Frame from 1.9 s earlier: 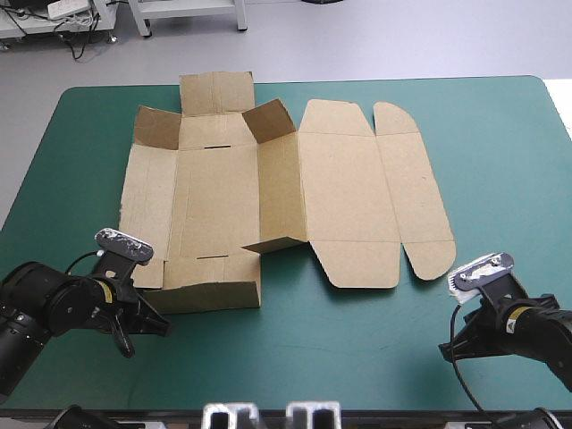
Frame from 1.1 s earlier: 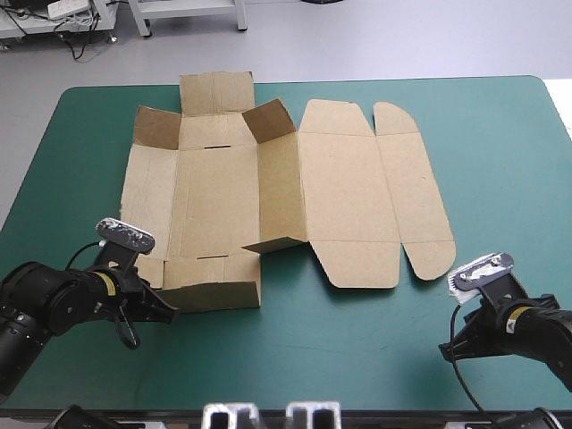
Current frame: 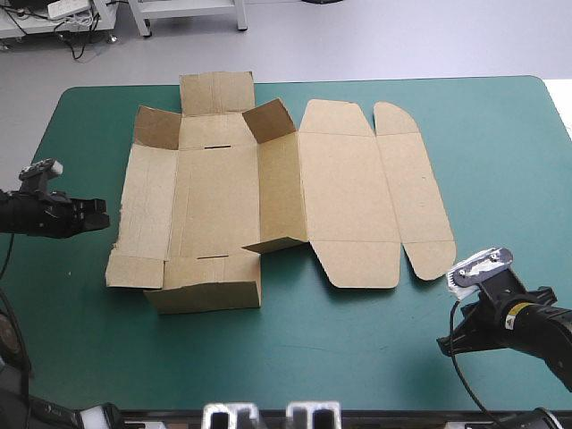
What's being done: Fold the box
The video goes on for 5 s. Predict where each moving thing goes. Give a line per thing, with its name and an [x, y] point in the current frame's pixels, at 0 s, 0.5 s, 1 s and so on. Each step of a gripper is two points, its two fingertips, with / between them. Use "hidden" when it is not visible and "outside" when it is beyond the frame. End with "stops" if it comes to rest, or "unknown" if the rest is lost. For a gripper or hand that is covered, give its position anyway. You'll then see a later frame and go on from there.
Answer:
brown cardboard box: [277, 195] [277, 195] [284, 194] [290, 193] [305, 194] [305, 217] [301, 244] [297, 271] [280, 262] [270, 255] [271, 255]
left gripper: [109, 220]/[107, 214] [120, 215]/[117, 223] [146, 220]/[142, 225] [172, 224]/[168, 227] [183, 181]/[180, 183] [196, 171]/[194, 171] [211, 173]/[210, 170] [225, 175]/[225, 170] [224, 172]/[224, 167] [221, 168]/[221, 163] [225, 173]/[225, 167]
right gripper: [462, 330]/[462, 330] [461, 328]/[461, 328] [460, 328]/[460, 328] [460, 328]/[460, 328] [457, 324]/[457, 324] [442, 255]/[442, 255] [424, 169]/[424, 169] [406, 86]/[406, 86] [385, 109]/[385, 109] [382, 157]/[382, 157] [381, 186]/[381, 186]

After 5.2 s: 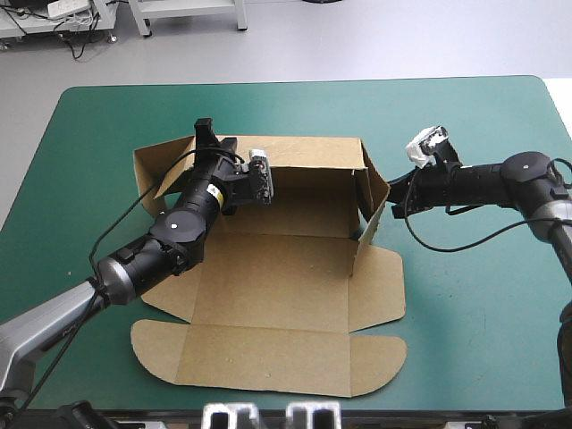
brown cardboard box: [273, 256] [271, 258] [274, 261] [281, 263] [289, 266] [300, 268] [312, 269] [323, 271] [330, 269] [338, 266] [339, 261]
left gripper: [228, 175]/[228, 170] [221, 183]/[221, 178] [224, 189]/[224, 184] [231, 190]/[231, 185] [239, 190]/[239, 185] [246, 200]/[238, 183] [254, 210]/[237, 181] [260, 220]/[235, 180] [217, 208]/[195, 180] [173, 197]/[154, 180] [154, 192]/[142, 184]
right gripper: [378, 191]/[378, 191] [365, 210]/[365, 210] [340, 221]/[343, 221] [337, 210]/[346, 210] [338, 194]/[354, 194] [350, 192]/[365, 190] [363, 189]/[376, 186] [375, 186]/[386, 181] [375, 176]/[385, 172] [374, 165]/[383, 163] [370, 164]/[382, 161]

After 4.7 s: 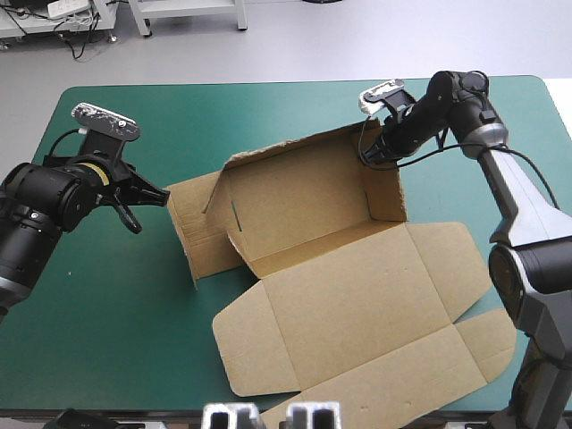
brown cardboard box: [341, 265] [337, 258] [334, 251] [338, 243] [348, 224] [362, 185] [357, 183] [366, 184] [366, 184] [350, 180] [335, 176]
left gripper: [157, 193]/[139, 181] [153, 192]/[144, 186] [148, 190]/[148, 190] [145, 187]/[145, 187] [134, 182]/[134, 183] [123, 178]/[122, 180] [162, 173]/[161, 175] [202, 164]/[201, 166] [229, 150]/[229, 154] [237, 136]/[237, 140] [237, 133]/[237, 139]
right gripper: [374, 161]/[382, 159] [369, 166]/[382, 162] [363, 173]/[382, 165] [368, 163]/[381, 158] [387, 137]/[393, 134] [426, 90]/[434, 90] [423, 85]/[430, 85] [429, 88]/[436, 88] [417, 90]/[424, 90] [388, 92]/[395, 91] [375, 93]/[382, 92]

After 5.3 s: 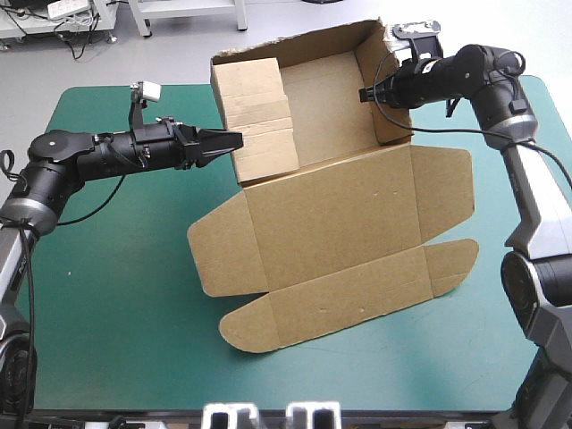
brown cardboard box: [333, 178] [321, 192] [309, 206] [311, 223] [315, 241] [308, 248] [300, 254] [295, 258] stops
left gripper: [242, 138]/[241, 144] [243, 140]/[231, 148] [243, 143]/[221, 151] [245, 157]/[223, 162] [247, 173]/[229, 173] [239, 180]/[227, 180] [238, 180]/[224, 179] [240, 173]/[217, 169] [240, 155]/[214, 150] [193, 159]/[174, 150] [141, 237]/[136, 232]
right gripper: [372, 95]/[379, 94] [364, 109]/[372, 108] [357, 123]/[364, 122] [362, 145]/[369, 143] [369, 167]/[376, 166] [364, 175]/[371, 174] [357, 177]/[371, 176] [348, 172]/[379, 167] [352, 149]/[380, 143] [353, 139]/[381, 134] [346, 161]/[373, 154]

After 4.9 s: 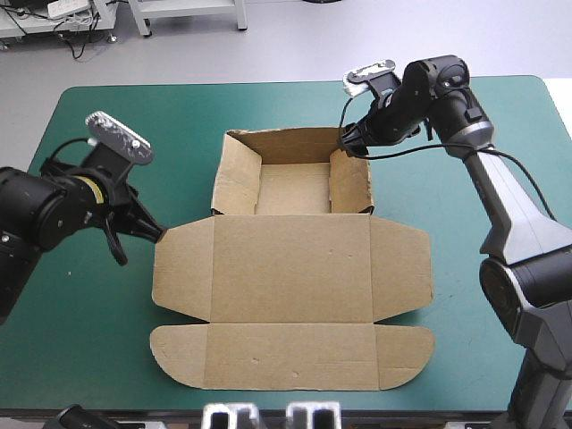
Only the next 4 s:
brown cardboard box: [292, 260] [292, 260] [353, 252] [421, 236] [475, 219] [484, 223] [482, 223] [479, 219] [476, 216]
left gripper: [146, 223]/[139, 216] [128, 275]/[128, 275] [141, 292]/[141, 292] [155, 303]/[155, 303] [164, 305]/[164, 305] stops
right gripper: [348, 152]/[375, 145] [342, 185]/[368, 178] [391, 169]/[406, 164] [467, 158]/[475, 157] [548, 161]/[556, 162] [554, 165]/[568, 168] [535, 169]/[557, 173] [502, 184]/[522, 184] [470, 198]/[487, 195]

